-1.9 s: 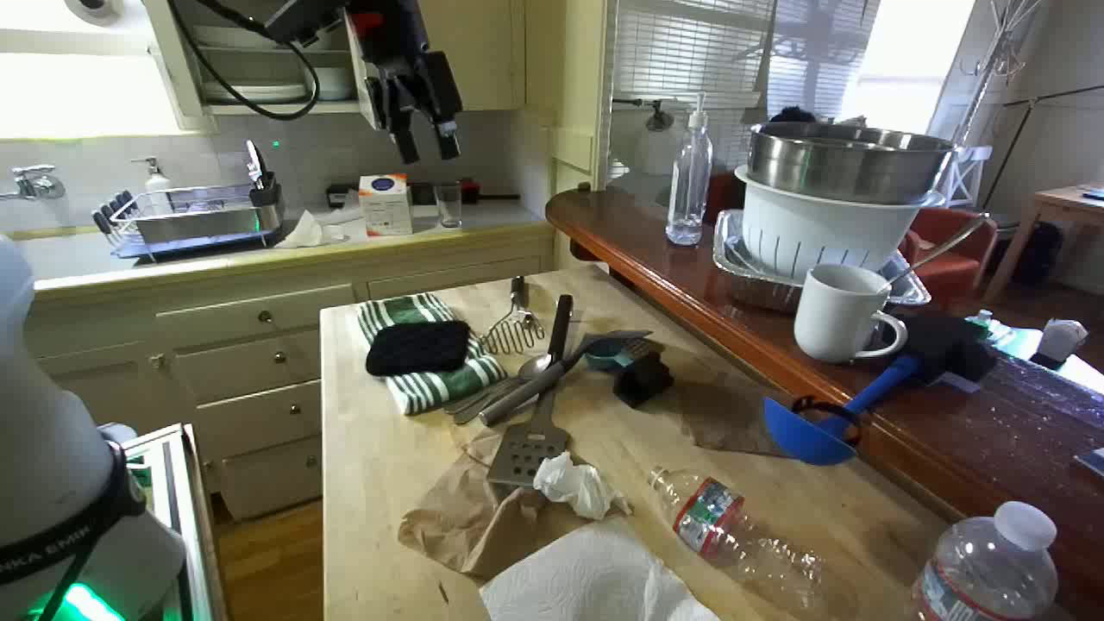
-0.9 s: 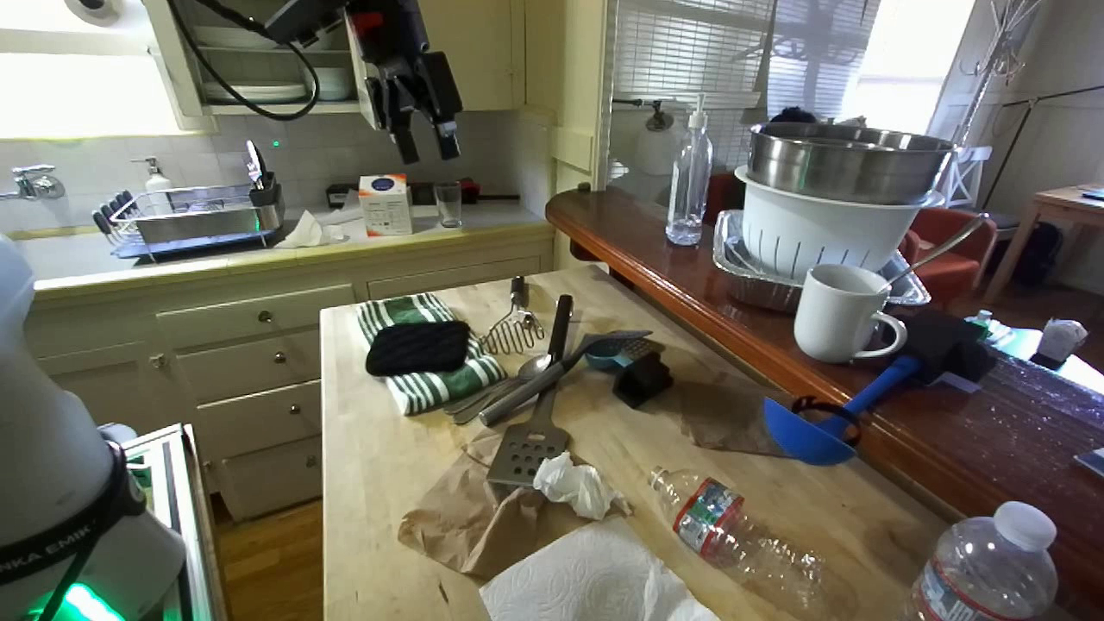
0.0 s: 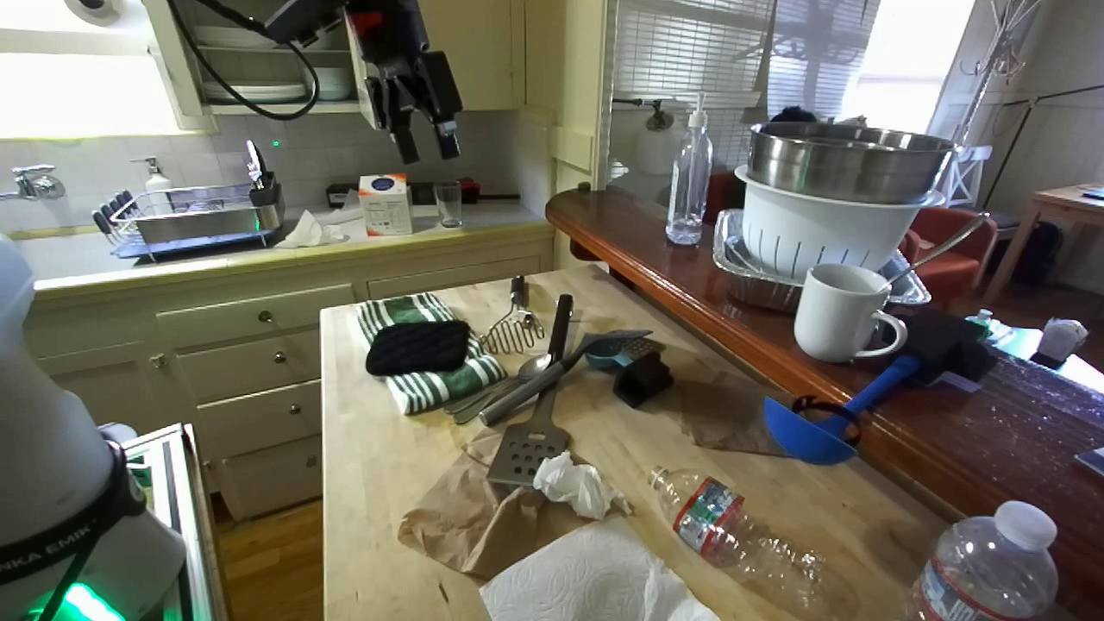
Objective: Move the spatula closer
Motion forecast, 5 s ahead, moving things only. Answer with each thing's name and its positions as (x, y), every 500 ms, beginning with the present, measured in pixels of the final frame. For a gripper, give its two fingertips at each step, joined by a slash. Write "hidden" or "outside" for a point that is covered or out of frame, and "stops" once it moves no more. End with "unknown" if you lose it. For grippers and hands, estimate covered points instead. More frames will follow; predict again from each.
gripper: (452, 159)/(415, 164) (452, 159)/(415, 164) (452, 159)/(415, 164) (468, 168)/(435, 170) (524, 187)/(496, 180) (660, 195)/(606, 197) (684, 202)/(625, 203) (713, 235)/(648, 222) (802, 304)/(719, 277) (883, 353)/(787, 323) (897, 379)/(800, 345)

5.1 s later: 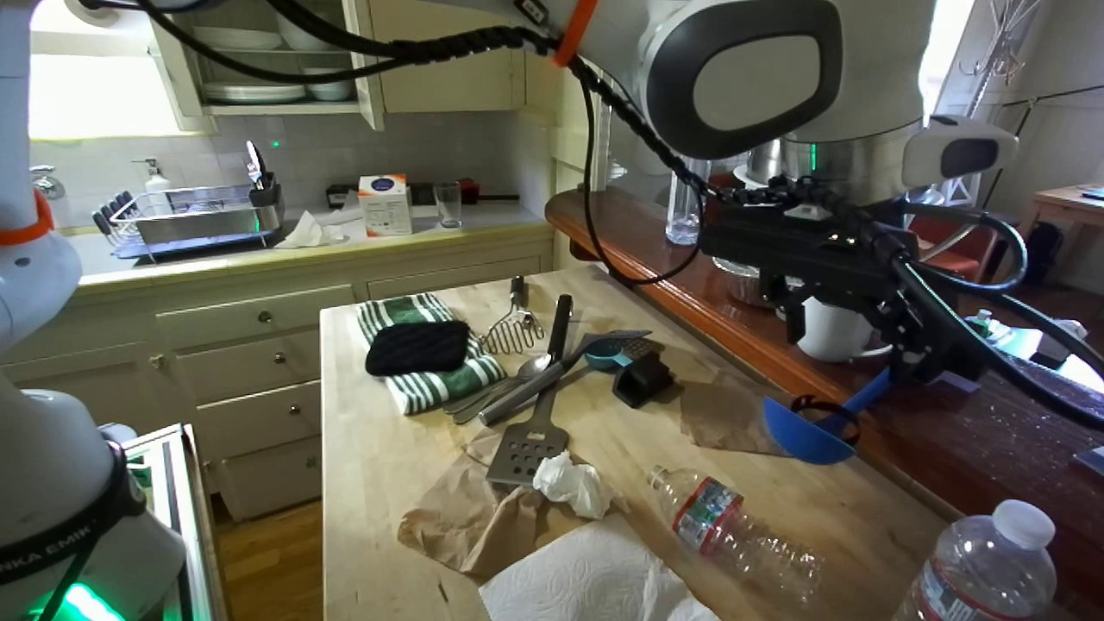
blue ladle with black block handle: (880, 385) (880, 385) (880, 385) (880, 385) (883, 388) (900, 396) (926, 385) (938, 338) (904, 305) (813, 336) (745, 348)
gripper: (897, 378)/(800, 344) (887, 389)/(797, 356) (900, 422)/(813, 385) (881, 427)/(835, 406) (871, 420)/(854, 412) (882, 428)/(866, 419) (912, 425)/(894, 415) (922, 379)/(903, 371) (891, 345)/(872, 338) (778, 370)/(765, 360) (711, 383)/(699, 373)

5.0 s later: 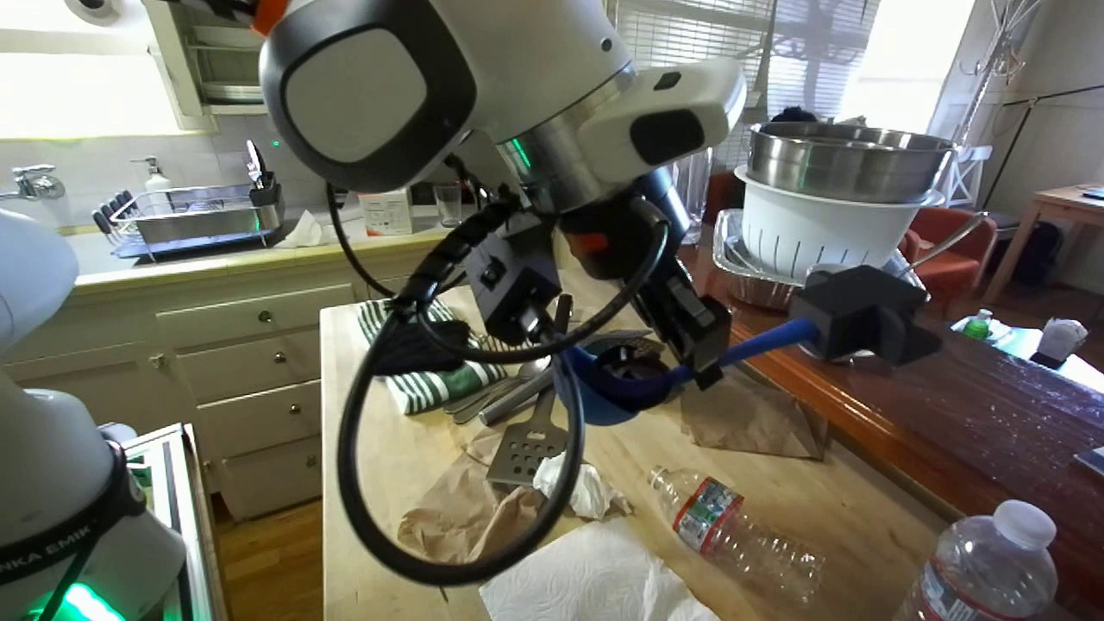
blue ladle with black block handle: (745, 348) (637, 384) (618, 397) (600, 381) (567, 366) (525, 444) (508, 462) (411, 574) hidden hidden hidden
gripper: (711, 383)/(699, 373) (633, 412)/(619, 405) (631, 422)/(615, 417) (629, 416)/(613, 413) (588, 383)/(573, 384) (521, 460)/(506, 463) (513, 461)/(498, 464) (445, 546)/(427, 552) outside outside outside

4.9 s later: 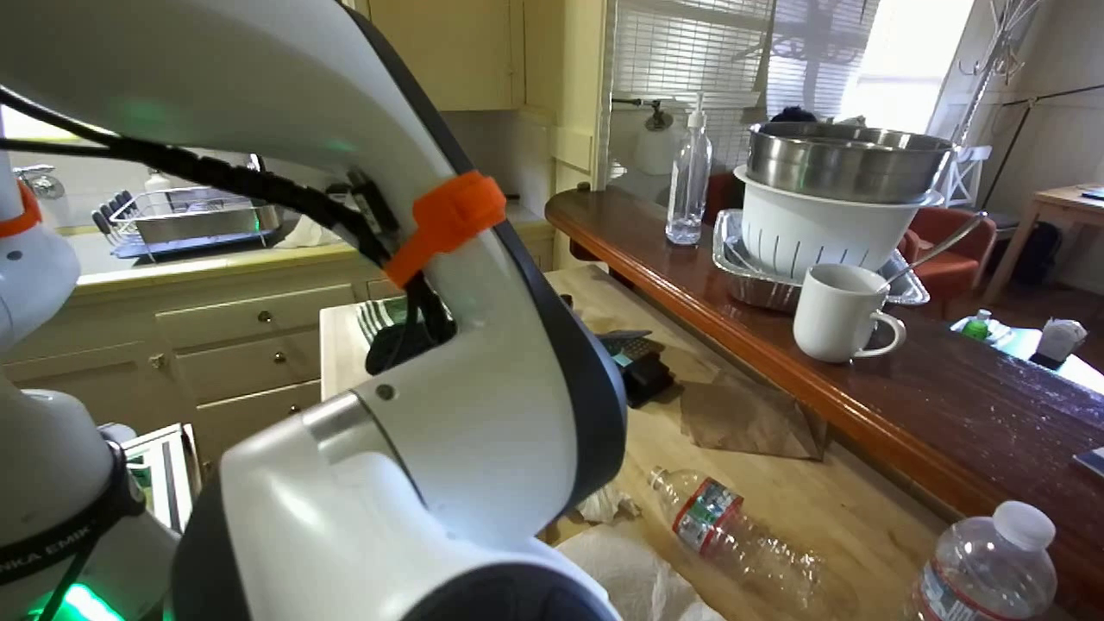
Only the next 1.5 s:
gripper: outside outside (565, 583)/(451, 569) (580, 472)/(490, 430)

